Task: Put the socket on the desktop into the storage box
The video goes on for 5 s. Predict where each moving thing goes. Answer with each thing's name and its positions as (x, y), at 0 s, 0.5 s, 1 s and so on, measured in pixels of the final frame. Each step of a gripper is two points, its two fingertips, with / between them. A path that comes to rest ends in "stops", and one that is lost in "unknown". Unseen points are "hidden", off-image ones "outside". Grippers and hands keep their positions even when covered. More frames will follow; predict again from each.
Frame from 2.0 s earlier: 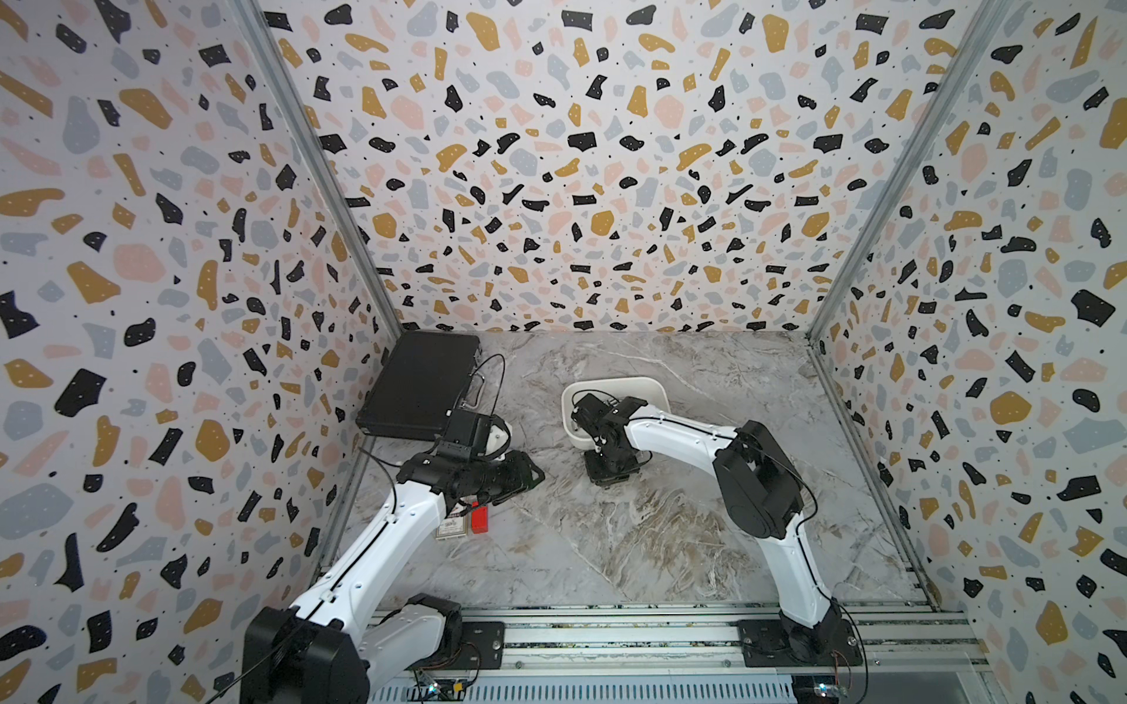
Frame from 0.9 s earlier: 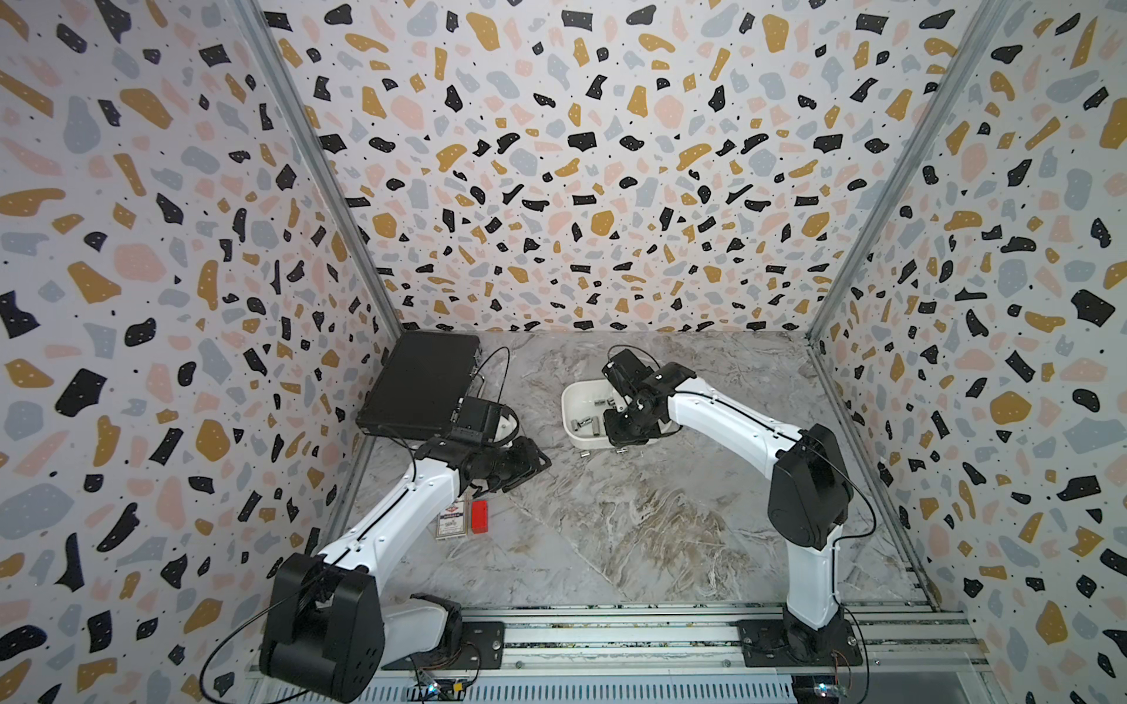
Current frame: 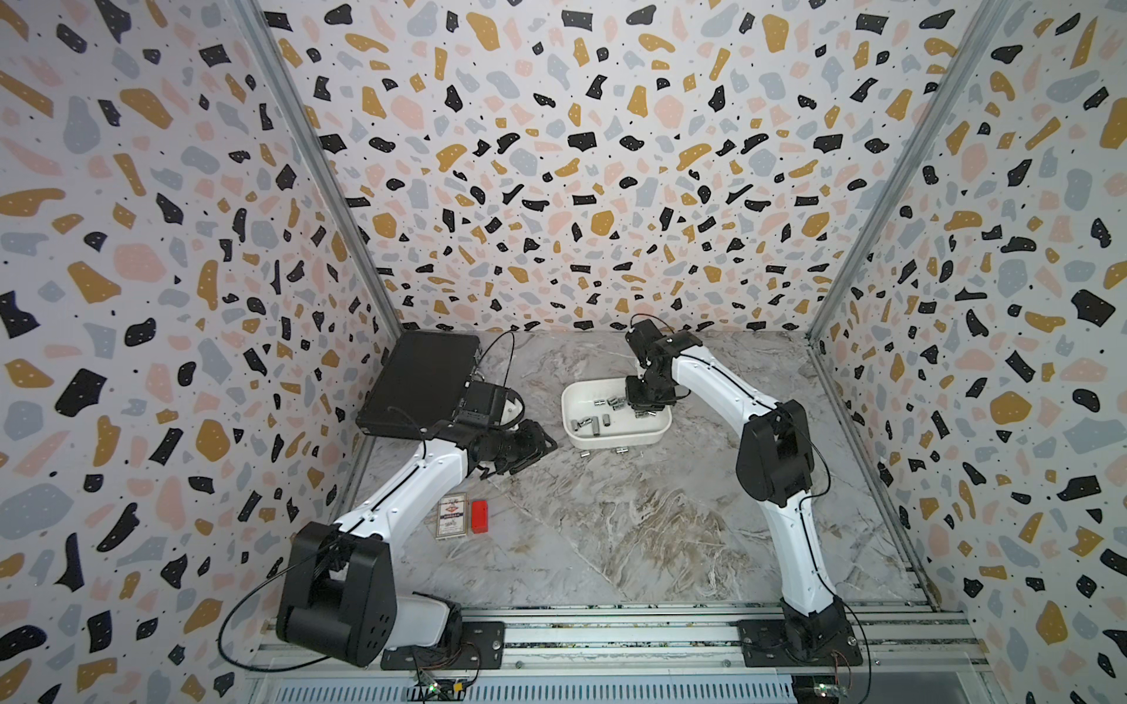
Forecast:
left gripper: (551, 451)/(558, 444) (551, 451)/(558, 444) (551, 451)/(558, 444) (551, 451)/(558, 444) (548, 460)/(554, 452) (544, 470)/(549, 461) (549, 489)/(555, 480) stops
right gripper: (637, 412)/(643, 414) (646, 410)/(652, 412) (646, 410)/(653, 412) (641, 412)/(653, 414) (645, 424)/(654, 429) (650, 436)/(655, 445) (637, 468)/(645, 480) (627, 468)/(634, 482) (621, 460)/(629, 471) (616, 454)/(625, 461) (615, 453)/(622, 458)

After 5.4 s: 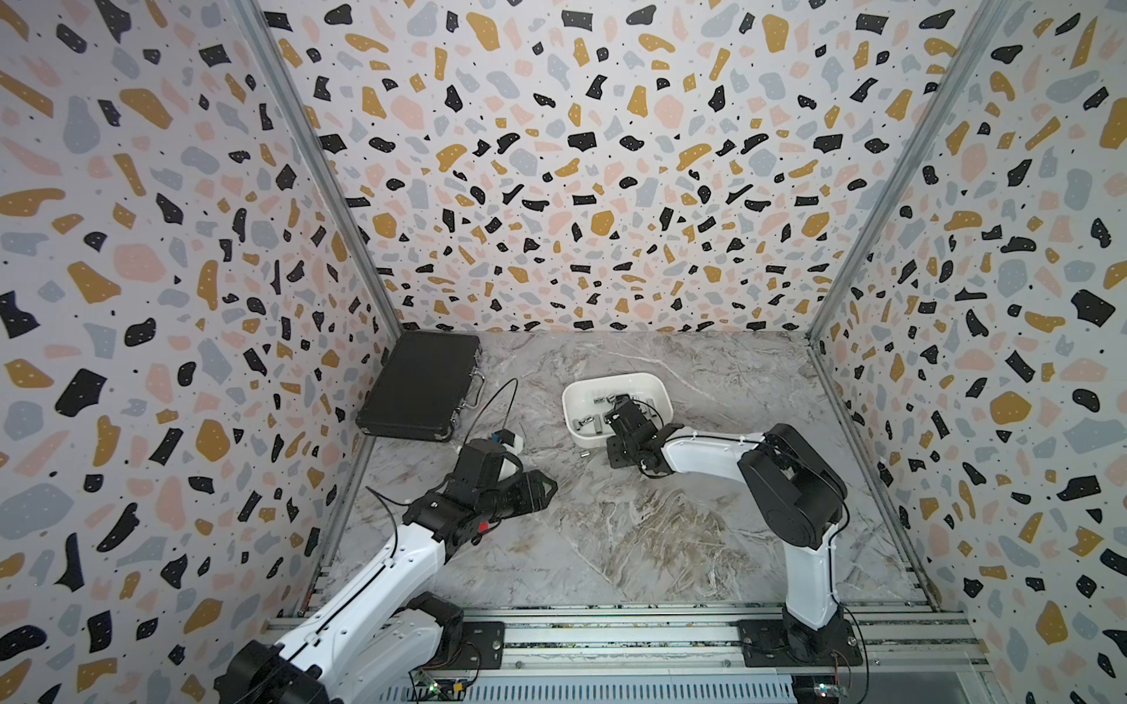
left gripper: (553, 493)/(558, 484) (553, 493)/(558, 484) (556, 494)/(562, 485) (564, 484)/(568, 475) (563, 466)/(567, 457) (554, 459)/(558, 450) (546, 455)/(551, 446) (545, 460)/(549, 451) stops
right gripper: (615, 452)/(620, 456) (617, 460)/(622, 464) (623, 468)/(628, 473) (627, 469)/(632, 474) (616, 455)/(621, 460) (600, 435)/(606, 439) (588, 418)/(593, 422) (586, 415)/(593, 419) (584, 412)/(592, 416) (585, 411)/(593, 415) (593, 413)/(601, 420)

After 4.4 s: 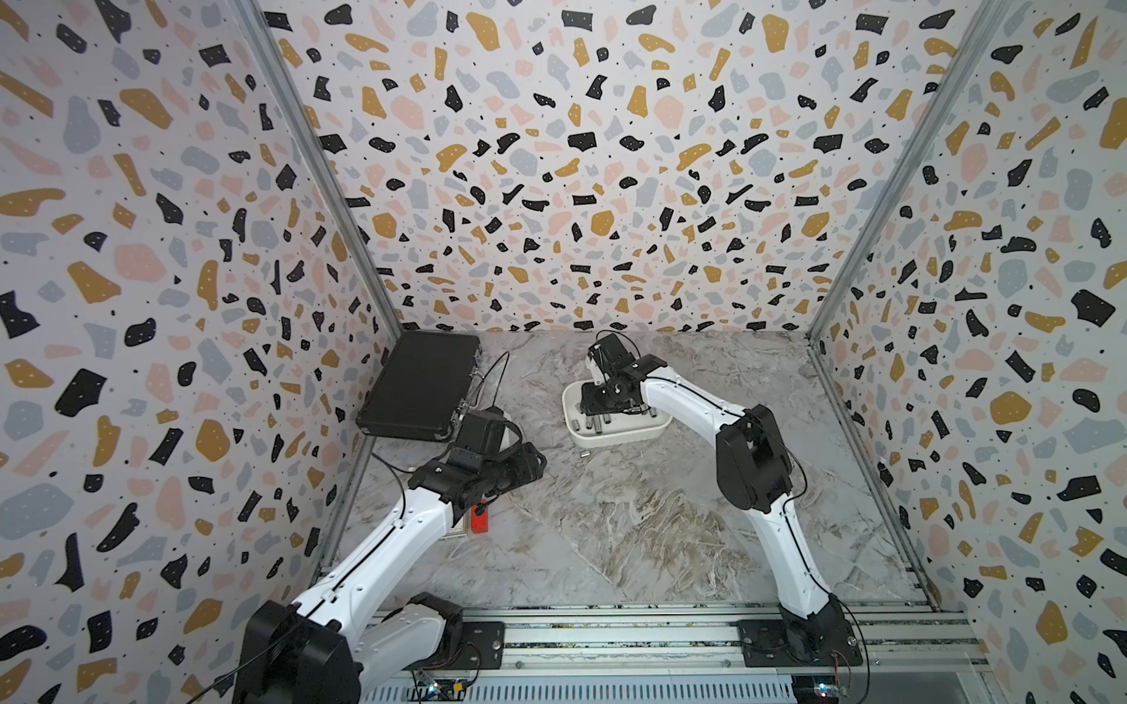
left gripper: (542, 468)/(546, 459) (543, 466)/(547, 457) (546, 465)/(549, 456) (553, 466)/(556, 457) (563, 472)/(565, 463) (580, 469)/(577, 463) (593, 463)/(585, 459) stops
right gripper: (583, 410)/(592, 414) (592, 412)/(599, 419) (600, 417)/(608, 426) (610, 426)/(618, 436) (639, 454)/(650, 468) (657, 470)/(670, 488) (664, 477)/(678, 496) stops

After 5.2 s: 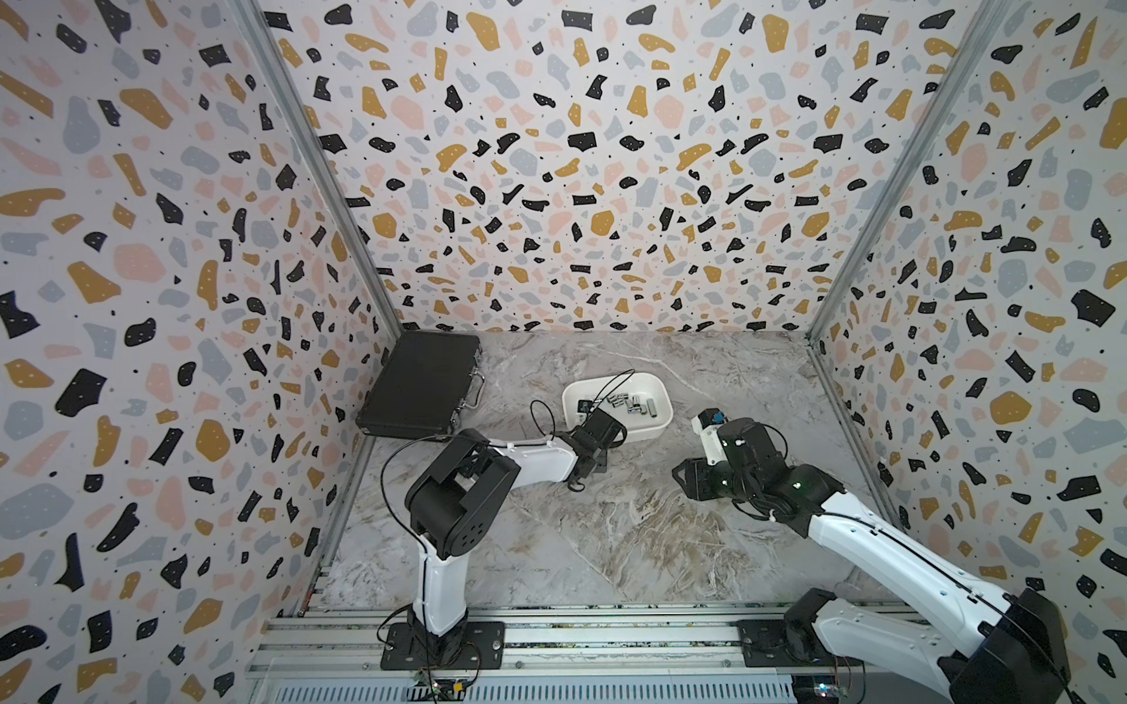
left gripper: (590, 456)/(583, 454) (590, 456)/(583, 454) (591, 459)/(584, 457) (596, 454)/(589, 452) (601, 434)/(594, 432) (599, 426)/(592, 425) (598, 424)/(588, 424) (597, 423)/(585, 423) (593, 422)/(583, 421) (568, 420)/(558, 418) (514, 425)/(503, 423)
right gripper: (671, 472)/(685, 491) (672, 472)/(685, 491) (670, 472)/(684, 491) (664, 477)/(678, 494) (661, 480)/(675, 496) (660, 480)/(674, 495) (660, 479)/(674, 495) (658, 477)/(672, 492) (651, 458)/(662, 473) (657, 420)/(666, 432) (708, 405)/(716, 415)

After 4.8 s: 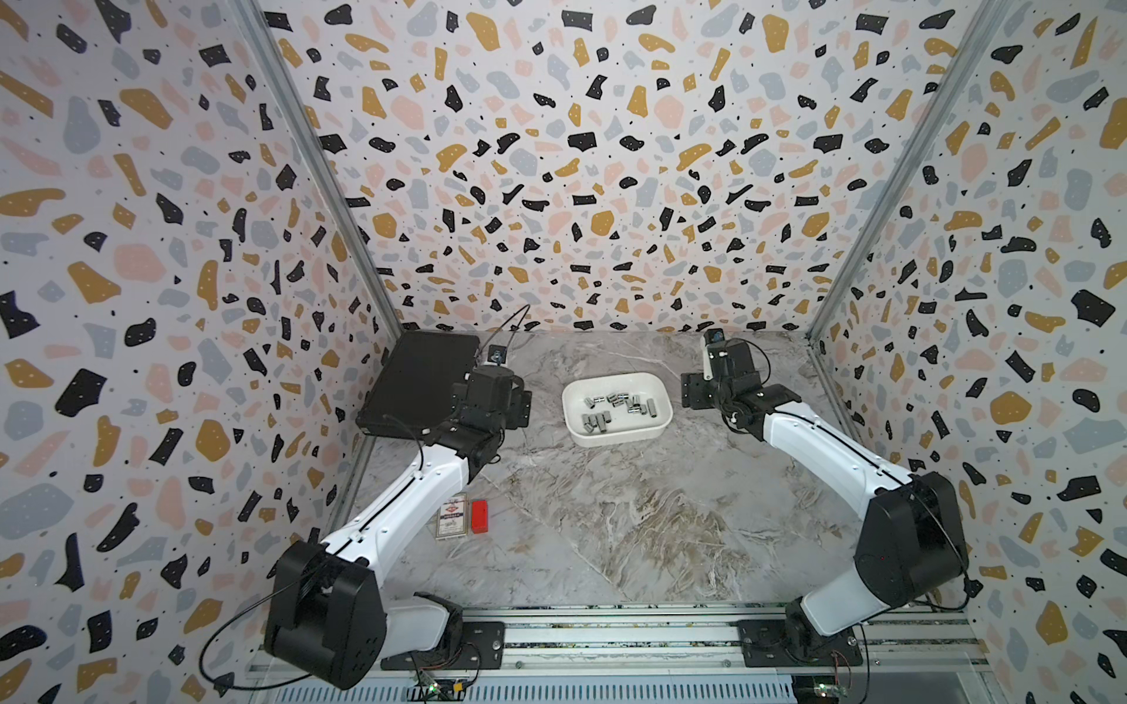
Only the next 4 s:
left gripper: (527, 415)/(516, 414) (488, 444)/(477, 442) (499, 463)/(489, 462) stops
right gripper: (683, 394)/(690, 405) (759, 428)/(766, 436) (751, 462)/(758, 471) (739, 462)/(748, 471) stops

